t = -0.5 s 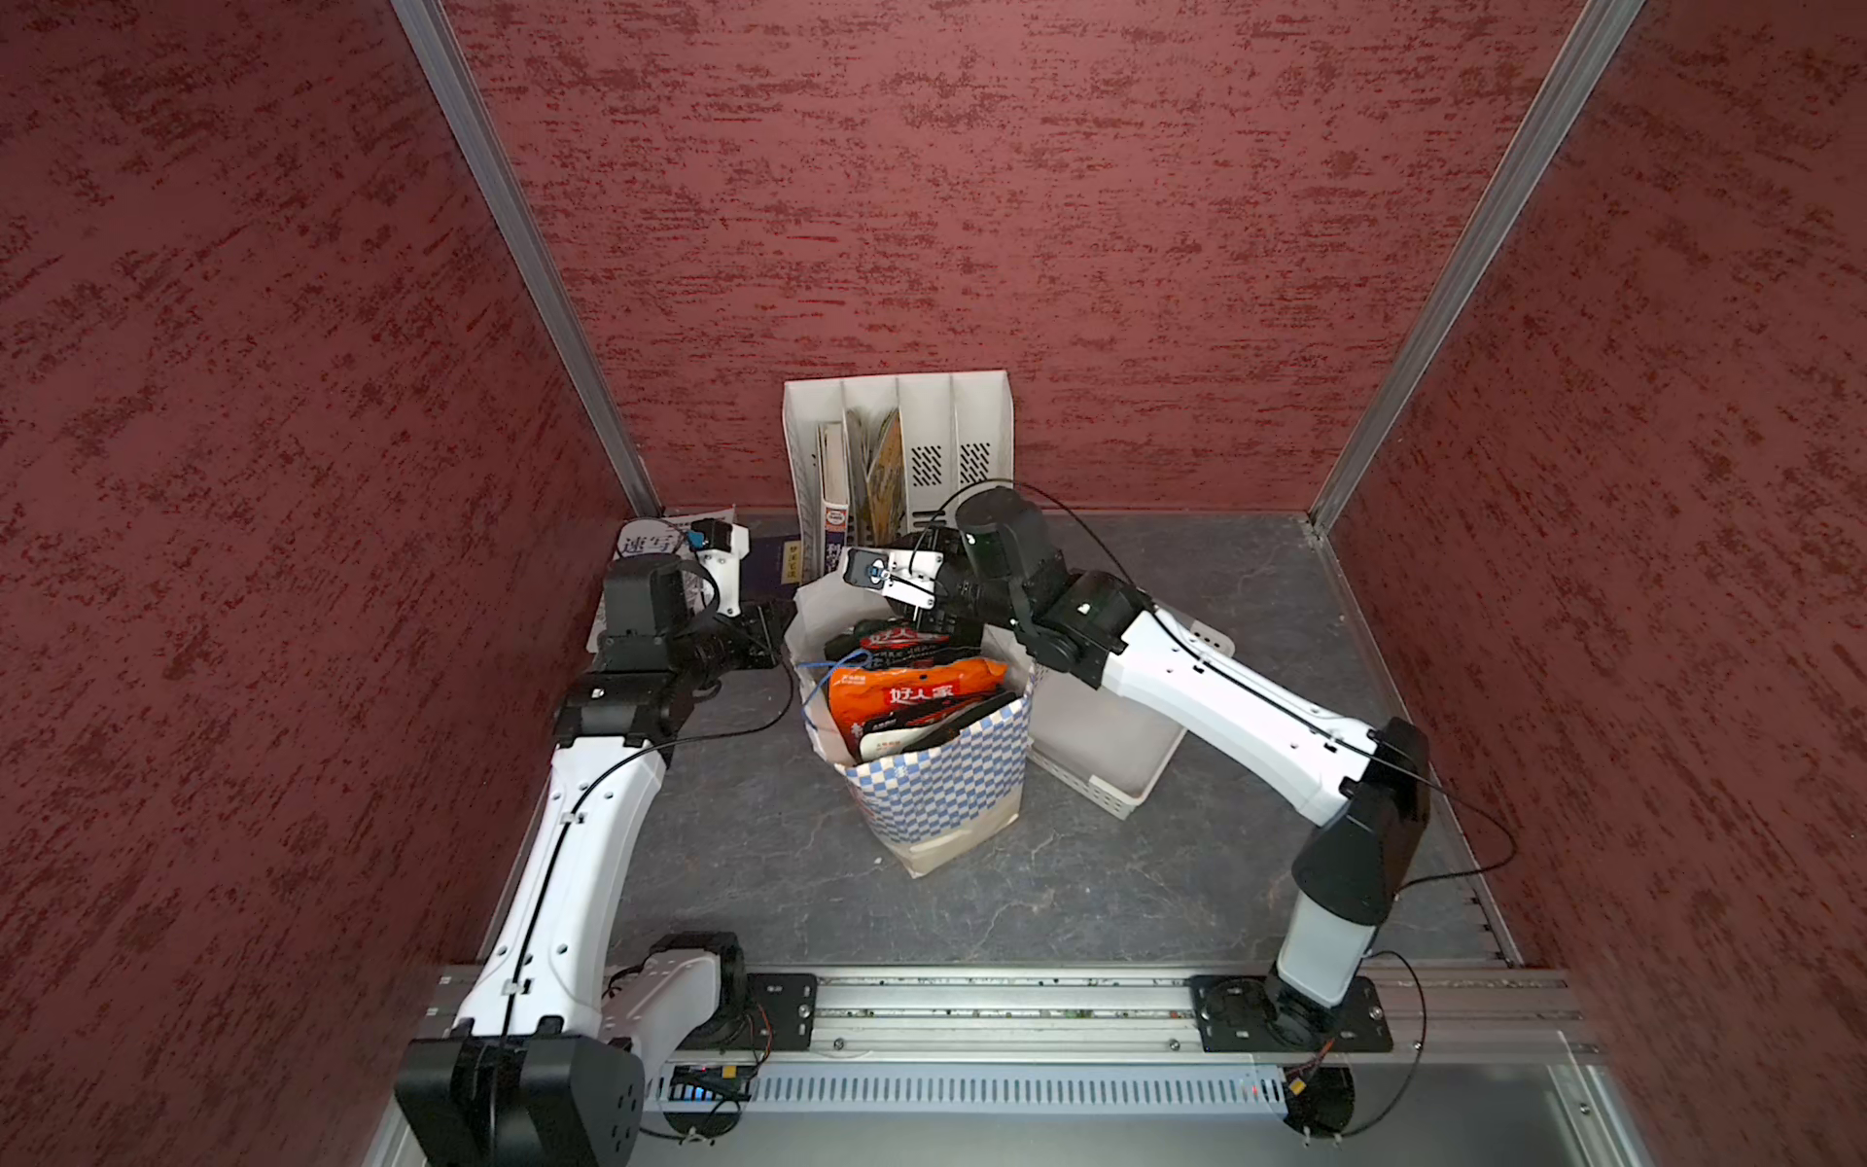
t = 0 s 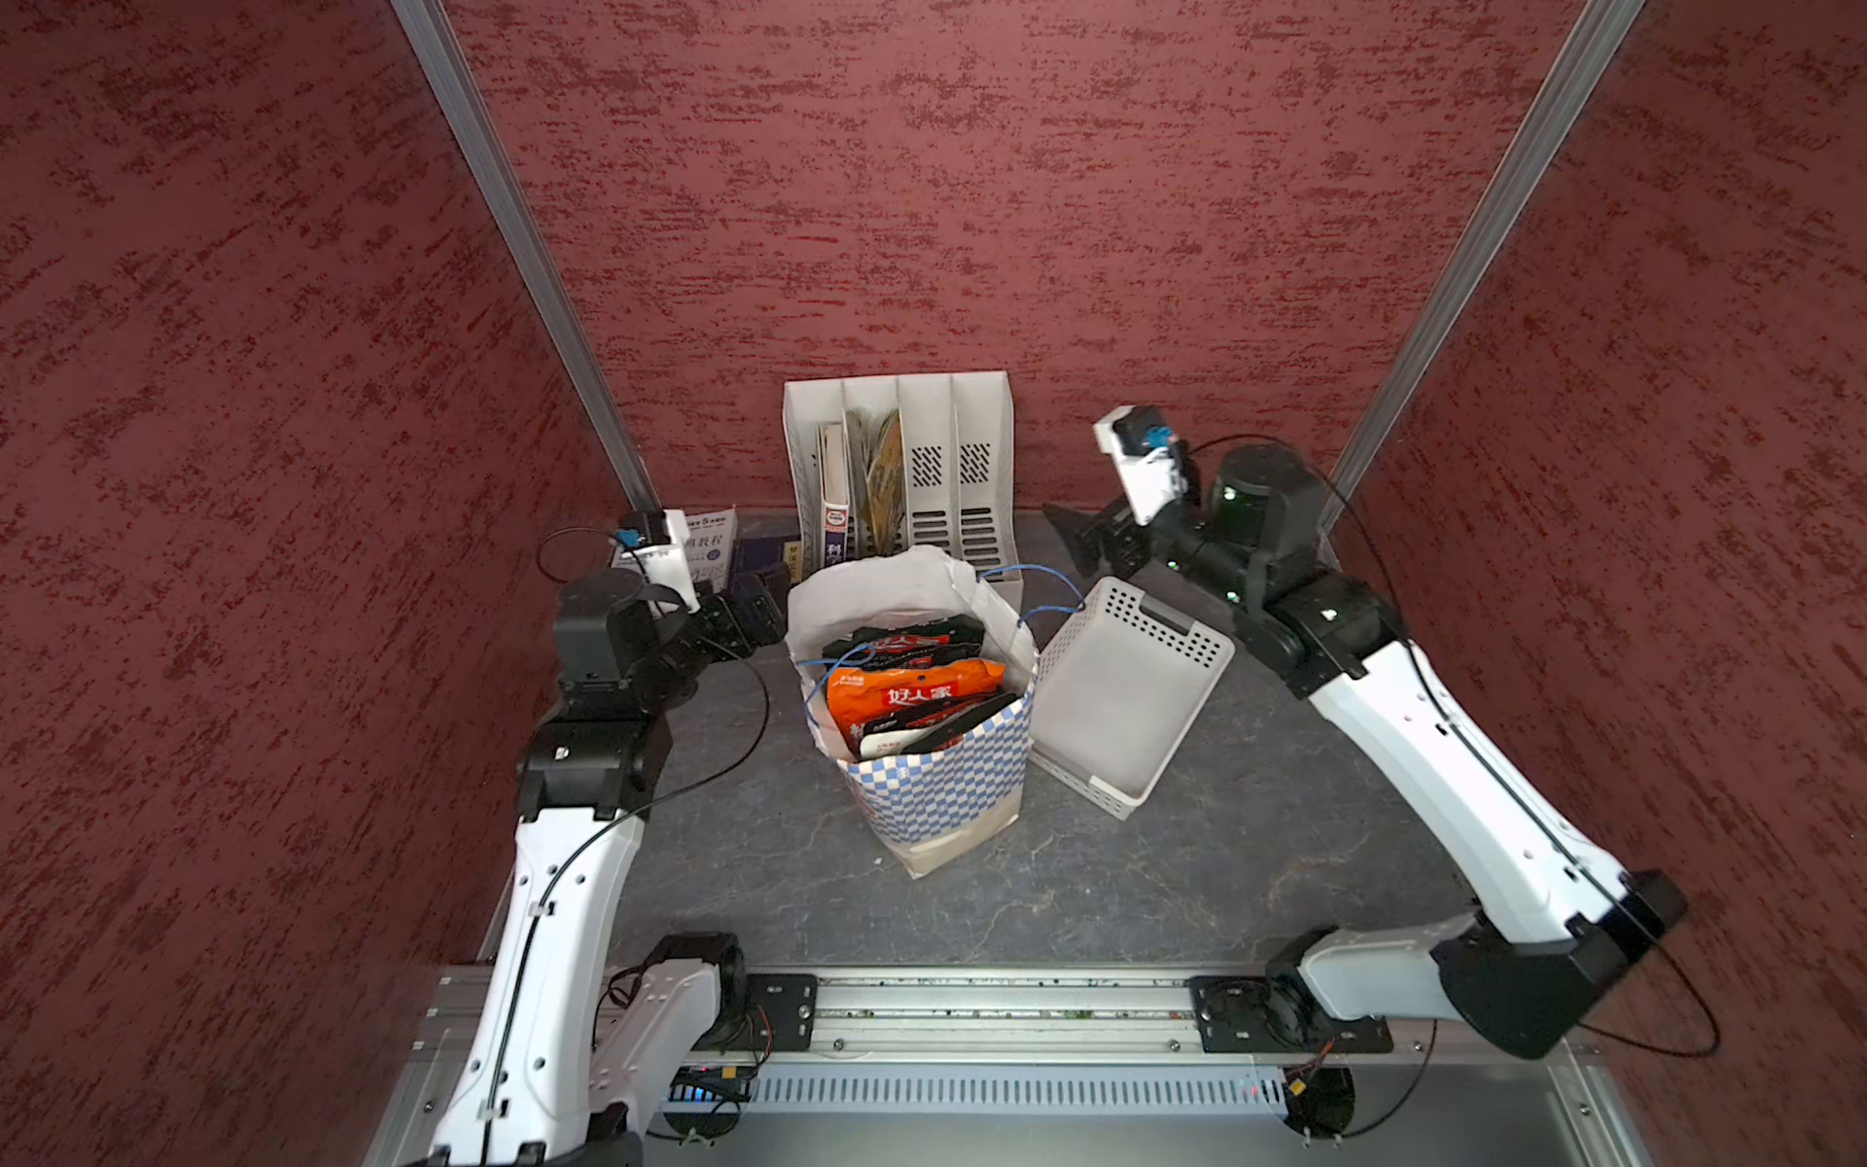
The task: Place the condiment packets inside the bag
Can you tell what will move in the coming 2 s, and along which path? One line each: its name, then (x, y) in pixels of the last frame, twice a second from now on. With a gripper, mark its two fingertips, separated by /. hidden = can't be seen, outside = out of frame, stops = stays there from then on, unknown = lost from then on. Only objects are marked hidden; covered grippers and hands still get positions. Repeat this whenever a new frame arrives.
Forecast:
robot's left gripper: (711, 585)/(785, 570) (638, 715)/(711, 675) (714, 662)/(786, 652) stops
robot's right gripper: (1044, 507)/(1114, 454) (1215, 658)/(1286, 668) (1182, 661)/(1249, 661) stops

